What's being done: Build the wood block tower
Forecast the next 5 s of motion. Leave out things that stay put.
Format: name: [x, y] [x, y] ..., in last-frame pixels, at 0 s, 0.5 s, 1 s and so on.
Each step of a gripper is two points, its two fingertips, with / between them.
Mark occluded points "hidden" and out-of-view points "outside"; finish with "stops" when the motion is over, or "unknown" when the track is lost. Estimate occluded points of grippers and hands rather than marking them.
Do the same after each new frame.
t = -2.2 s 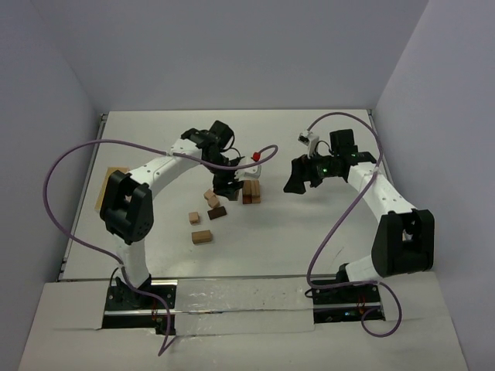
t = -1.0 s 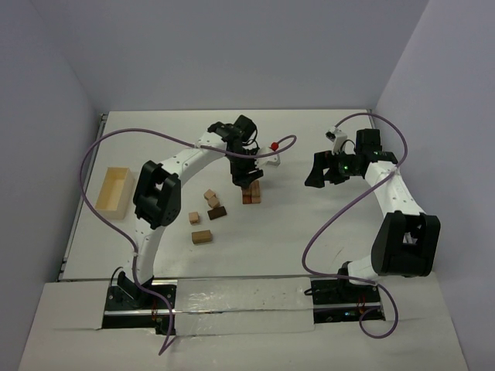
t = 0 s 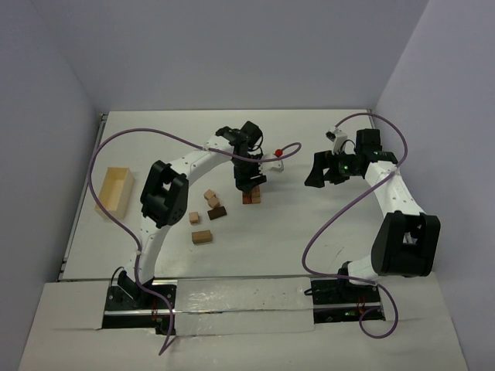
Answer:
left gripper: [243, 191]/[254, 185] [243, 191]/[254, 185] [243, 191]/[254, 185] [243, 191]/[257, 185] [243, 193]/[263, 184] [231, 186]/[253, 172] [187, 160]/[205, 139] [150, 158]/[159, 142] [149, 156]/[158, 140] [150, 157]/[161, 141] [152, 158]/[163, 143]
right gripper: [305, 184]/[321, 187] [304, 184]/[321, 187] [304, 184]/[321, 187] [304, 184]/[321, 187] [304, 184]/[321, 187] [295, 184]/[312, 187] [259, 191]/[274, 193] [216, 211]/[230, 205] [203, 225]/[215, 220] stops

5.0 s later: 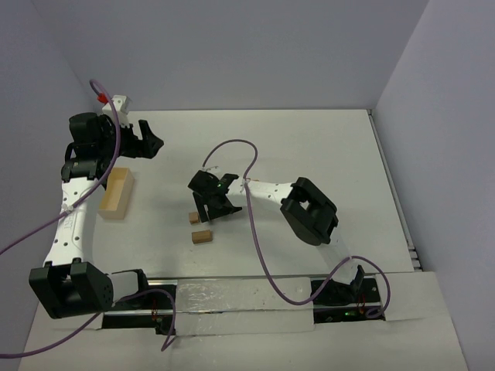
dark brown wood block: [217, 213] [217, 211] [217, 209] [237, 189] [272, 185] [275, 190] [269, 188] [262, 186] [258, 186] stops
left gripper: [152, 158]/[163, 143] [153, 159]/[165, 144] [153, 160]/[168, 146] [161, 162]/[180, 150] [178, 161]/[199, 153] [186, 160]/[207, 154] stops
right gripper: [203, 222]/[213, 219] [206, 219]/[216, 216] [209, 217]/[218, 212] [231, 194]/[243, 195] [265, 189]/[279, 191] [267, 193]/[281, 195] [262, 191]/[275, 192] [256, 189]/[268, 190] [253, 190]/[264, 192] stops

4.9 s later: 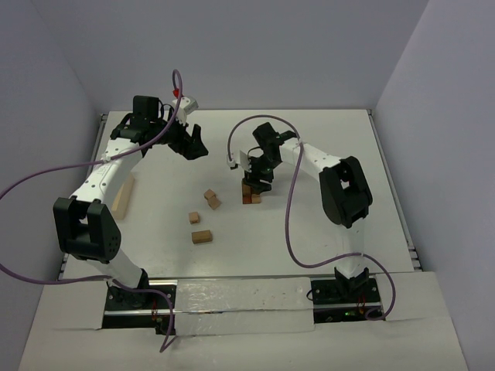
left gripper: [189, 159]/[208, 153] [189, 159]/[208, 153] [189, 159]/[207, 153] [189, 159]/[207, 153] [189, 159]/[207, 153] [189, 160]/[207, 154] [188, 161]/[206, 155] [185, 167]/[204, 161] [177, 190]/[200, 183] [177, 230]/[210, 216] [184, 248]/[220, 225]
right gripper: [251, 191]/[262, 192] [250, 191]/[262, 192] [250, 192]/[262, 192] [250, 192]/[261, 192] [250, 192]/[261, 192] [249, 189]/[263, 191] [247, 183]/[267, 189] [250, 177]/[273, 184] [269, 171]/[287, 176] [282, 176]/[301, 179] [283, 178]/[303, 181]

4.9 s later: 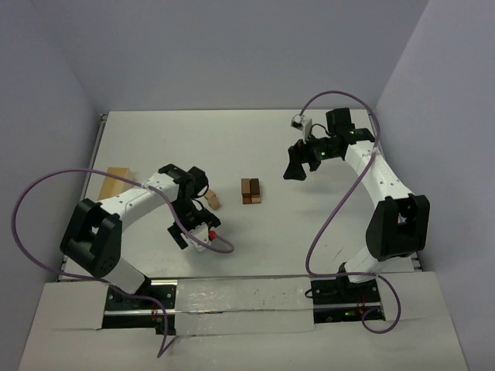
tan rectangular wood block: hidden hidden hidden hidden hidden [236, 209] hidden [251, 181] [250, 182] [250, 182] hidden
left gripper: [183, 248]/[219, 224] [186, 247]/[223, 226] [188, 248]/[224, 227] [189, 249]/[221, 230] [194, 245]/[223, 228] [217, 224]/[239, 211] [236, 203]/[254, 193] [247, 189]/[263, 181] [248, 189]/[265, 179] [248, 189]/[265, 181] [247, 192]/[263, 183]
right gripper: [284, 178]/[303, 180] [283, 180]/[303, 182] [283, 181]/[304, 183] [282, 182]/[304, 184] [283, 183]/[305, 185] [283, 183]/[305, 185] [289, 182]/[310, 183] [301, 179]/[321, 182] [307, 176]/[327, 180] stops

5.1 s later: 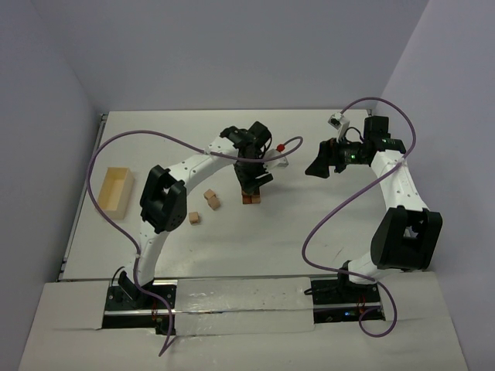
left gripper: [247, 192]/[262, 184] [247, 192]/[262, 183] [247, 189]/[262, 180] [247, 188]/[262, 179] [247, 188]/[262, 180] [247, 189]/[266, 178] [248, 192]/[272, 177] [235, 176]/[260, 155] [203, 179]/[217, 173] [205, 193]/[218, 187] [209, 201]/[221, 194]

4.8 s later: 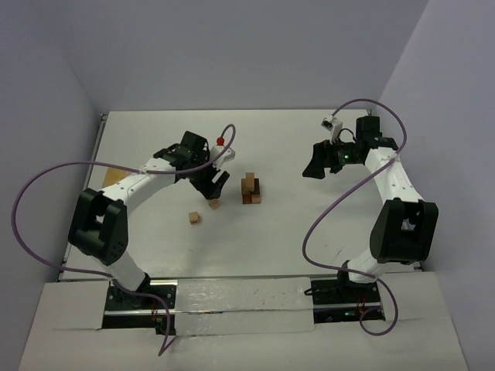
light notched wood block: [212, 199] [212, 199] [212, 199] [212, 199] [212, 199] [228, 170] [238, 173] [246, 177] stops
left gripper: [209, 199]/[221, 193] [209, 202]/[221, 195] [210, 205]/[221, 197] [210, 206]/[221, 199] [210, 206]/[220, 200] [221, 177]/[234, 171] [232, 180]/[245, 174] [241, 183]/[254, 176] stops
right gripper: [302, 175]/[322, 179] [302, 175]/[322, 179] [302, 175]/[322, 179] [302, 175]/[322, 179] [302, 175]/[322, 179] [302, 176]/[322, 179] [311, 175]/[329, 178] [317, 173]/[336, 176] stops

